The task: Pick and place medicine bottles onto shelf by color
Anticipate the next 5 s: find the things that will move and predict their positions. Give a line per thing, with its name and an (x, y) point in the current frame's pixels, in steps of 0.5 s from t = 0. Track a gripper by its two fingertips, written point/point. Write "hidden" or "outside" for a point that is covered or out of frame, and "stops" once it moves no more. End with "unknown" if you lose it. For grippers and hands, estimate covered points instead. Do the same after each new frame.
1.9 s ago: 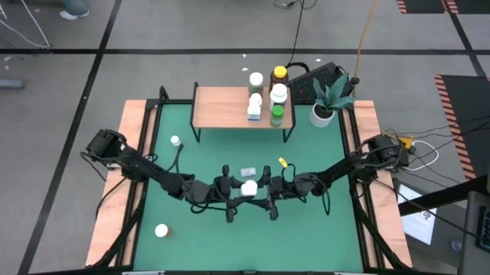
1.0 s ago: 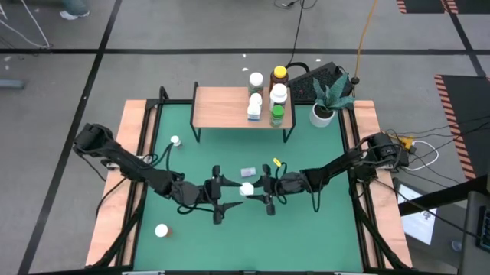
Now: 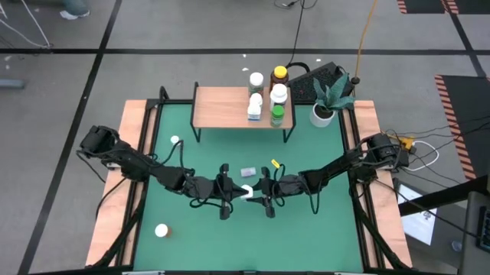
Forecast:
robot's left gripper: (248, 192)/(248, 192) (250, 194)/(250, 194) (251, 194)/(251, 195) (252, 194)/(252, 198) (247, 189)/(247, 203) (247, 187)/(247, 202) (244, 186)/(245, 201) (245, 181)/(247, 198) (248, 183)/(250, 198) stops

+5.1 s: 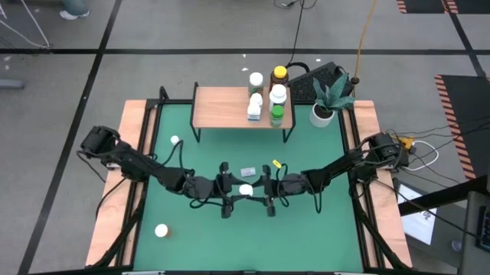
white bottle with blue label: (246, 190) (234, 156) (227, 98) (237, 84) stops
robot's left gripper: (249, 184)/(250, 194) (239, 147)/(241, 157) (230, 89)/(232, 99) (241, 75)/(242, 83) (241, 81)/(242, 89) (241, 78)/(242, 90) (229, 71)/(232, 85) (210, 96)/(214, 109) (184, 115)/(191, 126) (171, 129)/(181, 137) (168, 130)/(179, 137)
robot's right gripper: (246, 197)/(245, 188) (250, 186)/(253, 171) (267, 181)/(270, 166) (277, 178)/(279, 165) stops

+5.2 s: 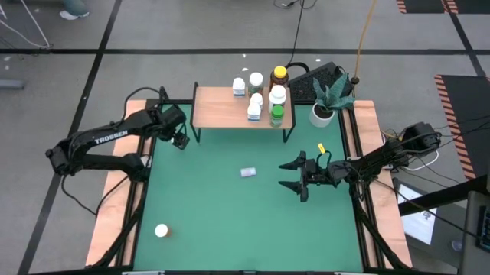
robot's left gripper: (169, 132)/(180, 139) (169, 135)/(179, 140) (169, 137)/(180, 143) (171, 138)/(181, 145) (174, 139)/(179, 143) (171, 139)/(177, 143) (196, 115)/(201, 121) (228, 100)/(232, 107) (233, 97)/(237, 103) (234, 94)/(238, 101) (236, 92)/(240, 100)

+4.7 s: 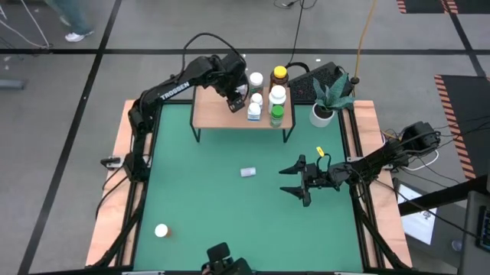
small pale lavender bottle: (248, 172) (248, 172) (248, 172) (248, 172) hidden hidden hidden (256, 174) (258, 204) (259, 205) (258, 192)
robot's left gripper: (234, 93)/(238, 101) (236, 92)/(240, 100) (227, 81)/(232, 89) (229, 120)/(232, 129) (252, 160)/(253, 169) (249, 163)/(251, 175) (250, 165)/(252, 171) (259, 171)/(259, 178) (265, 211)/(261, 220) (265, 203)/(261, 213) (261, 186)/(260, 195)
robot's right gripper: (280, 187)/(279, 173) (280, 187)/(279, 173) (279, 187)/(279, 173) (280, 187)/(279, 173) (280, 187)/(279, 173) (280, 187)/(279, 173) (279, 188)/(279, 173) (281, 187)/(279, 173) (271, 215)/(263, 199) (269, 224)/(259, 208) (258, 204)/(255, 187)

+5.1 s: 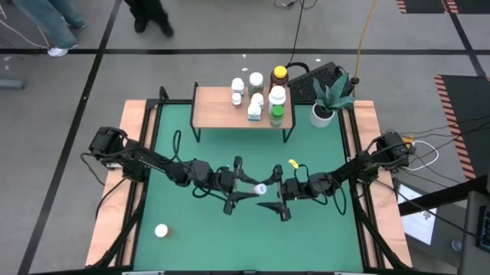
small pale lavender bottle: (258, 189) (260, 189) (259, 189) (257, 185) (257, 182) (256, 181) (256, 180) (256, 179) (243, 153) (238, 136) (235, 123)
robot's left gripper: (262, 185)/(260, 195) (263, 185)/(261, 195) (262, 186)/(261, 196) (260, 180)/(260, 195) (259, 177)/(259, 189) (258, 174)/(259, 186) (258, 174)/(259, 184) (258, 174)/(259, 182) (248, 150)/(250, 159) (232, 111)/(236, 118) (235, 108)/(239, 115)
robot's right gripper: (257, 203)/(255, 186) (254, 195)/(253, 184) (252, 194)/(253, 185) (253, 189)/(254, 181) (252, 188)/(253, 180) (252, 187)/(253, 179) (252, 187)/(253, 180) (253, 188)/(254, 180) (257, 184)/(261, 172) stops

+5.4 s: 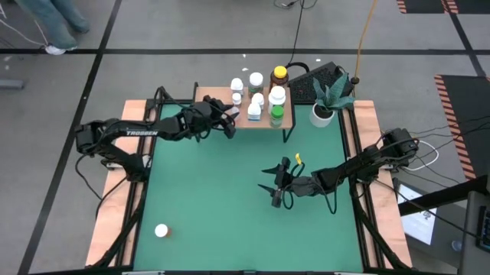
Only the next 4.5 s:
robot's left gripper: (233, 106)/(239, 112) (231, 104)/(239, 115) (212, 150)/(216, 162) (187, 206)/(190, 214) (161, 223)/(166, 230) (165, 216)/(169, 223) (182, 197)/(187, 204) (180, 196)/(185, 202) (179, 211)/(182, 216) (162, 219)/(169, 229)
robot's right gripper: (257, 184)/(261, 171) (258, 184)/(261, 172) (257, 189)/(260, 177) (256, 192)/(258, 179) (256, 192)/(257, 179) (256, 192)/(257, 179) (256, 193)/(257, 180) (256, 194)/(257, 181) stops

